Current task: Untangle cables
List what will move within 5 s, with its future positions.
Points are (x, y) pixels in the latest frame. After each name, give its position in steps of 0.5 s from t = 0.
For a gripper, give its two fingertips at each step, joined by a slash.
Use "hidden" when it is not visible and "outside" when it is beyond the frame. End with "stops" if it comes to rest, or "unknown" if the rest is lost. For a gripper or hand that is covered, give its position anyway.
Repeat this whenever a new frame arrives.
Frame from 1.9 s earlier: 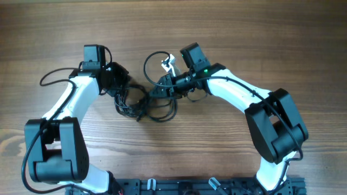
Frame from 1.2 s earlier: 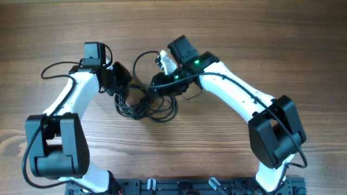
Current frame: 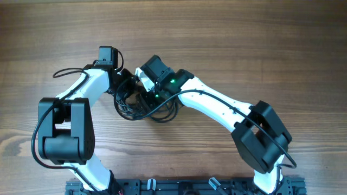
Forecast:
tangled black cables: (145, 104) (145, 104) (146, 105) (144, 102) (142, 98) (143, 93) (147, 85) (154, 81) (168, 80) (172, 86) (175, 90)
robot's right gripper: (138, 106)/(150, 99) (143, 110)/(152, 105) (150, 110)/(150, 110) (143, 103)/(144, 103) (147, 87)/(147, 87) (151, 75)/(151, 75) (164, 57)/(164, 56) (185, 52)/(185, 52) (227, 40)/(227, 40) (236, 68)/(236, 68) (239, 83)/(240, 83)

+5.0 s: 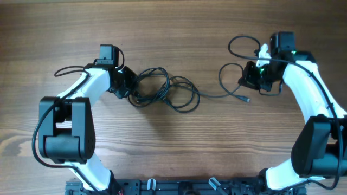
robot's left gripper: (137, 87)/(138, 86) (133, 87)/(139, 82) (133, 74)/(143, 67) (147, 76)/(159, 71) (149, 74)/(158, 71) (139, 71)/(139, 71) (130, 72)/(130, 72) stops
robot's right gripper: (239, 83)/(240, 83) (234, 87)/(241, 92) (221, 74)/(237, 81) (201, 73)/(221, 80) (192, 76)/(213, 82) (179, 81)/(183, 81) (163, 85)/(174, 85) (167, 94)/(170, 94) (165, 91)/(167, 90) (162, 92)/(172, 92) (162, 97)/(162, 97)

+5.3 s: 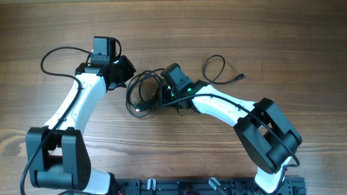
tangled black cables: (171, 89) (169, 88) (171, 88) (172, 89) (174, 91) (175, 93) (176, 89) (179, 82) stops
robot's right gripper: (164, 98)/(165, 98) (153, 90)/(153, 90) (166, 86)/(166, 86) (168, 88)/(168, 88) (172, 82)/(172, 82) (171, 84)/(171, 84) (176, 70)/(176, 70) (186, 60)/(186, 60) (169, 63)/(169, 63) (174, 57)/(174, 57) (183, 59)/(183, 59)

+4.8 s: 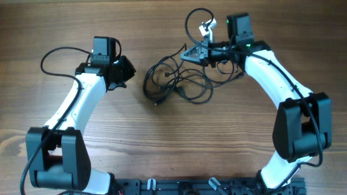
tangled black cables: (181, 81) (181, 81) (181, 81) (181, 81) (182, 81) (182, 83) (182, 83) (182, 83) (182, 83) (179, 83) (164, 84)
robot's left gripper: (128, 73)/(132, 71) (134, 75)/(138, 71) (141, 82)/(147, 76) (151, 92)/(157, 85) (154, 96)/(160, 88) (159, 100)/(165, 87) (159, 105)/(164, 89) (161, 110)/(165, 93) (161, 108)/(165, 92) (152, 99)/(152, 98) (118, 94)/(118, 93)
robot's right gripper: (182, 57)/(182, 57) (183, 61)/(183, 61) (182, 64)/(182, 64) (183, 66)/(183, 66) (183, 66)/(183, 66) (183, 67)/(183, 67) (183, 67)/(183, 67) (183, 67)/(183, 67) (180, 69)/(181, 69) (182, 71)/(182, 71) (204, 71)/(204, 71)

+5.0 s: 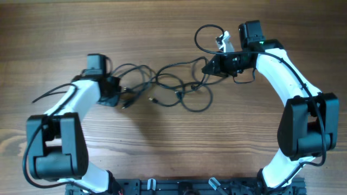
tangled black cables: (164, 84) (145, 96) (139, 95) (149, 91) (151, 90) (151, 90) (151, 90) (151, 90) (152, 91) (155, 92) (176, 91)
robot's left gripper: (118, 94)/(118, 93) (91, 100)/(91, 100) stops
robot's right gripper: (204, 71)/(204, 71) (227, 75)/(227, 75) (269, 79)/(270, 79) (307, 88)/(308, 88) (280, 67)/(300, 83) (221, 58)/(237, 66) (186, 71)/(193, 77) (171, 86)/(177, 92) (171, 94)/(175, 98) (181, 98)/(181, 98) (227, 93)/(227, 93)

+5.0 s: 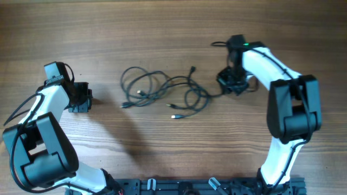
tangled black cables: (176, 91) (190, 89) (182, 90) (181, 91) (181, 91) (178, 90) (170, 87) (161, 85) (158, 86) (155, 86) (153, 87)
robot's left gripper: (91, 100)/(91, 98) (99, 94)/(101, 85) (135, 86)/(144, 75) (164, 92)/(173, 82) (165, 95)/(172, 86) (166, 91)/(166, 91) (136, 85)/(136, 85) (100, 91)/(100, 91) (96, 92)/(96, 92) (92, 94)/(92, 94) (91, 88)/(93, 83)
robot's right gripper: (227, 93)/(227, 93) (236, 91)/(236, 91) (215, 91)/(215, 91) (210, 91)/(210, 91) (210, 91)/(210, 91) (210, 91)/(210, 91) (210, 91)/(210, 91) (215, 93)/(215, 93) (233, 73)/(234, 73) (199, 68)/(199, 68) (198, 66)/(198, 66)

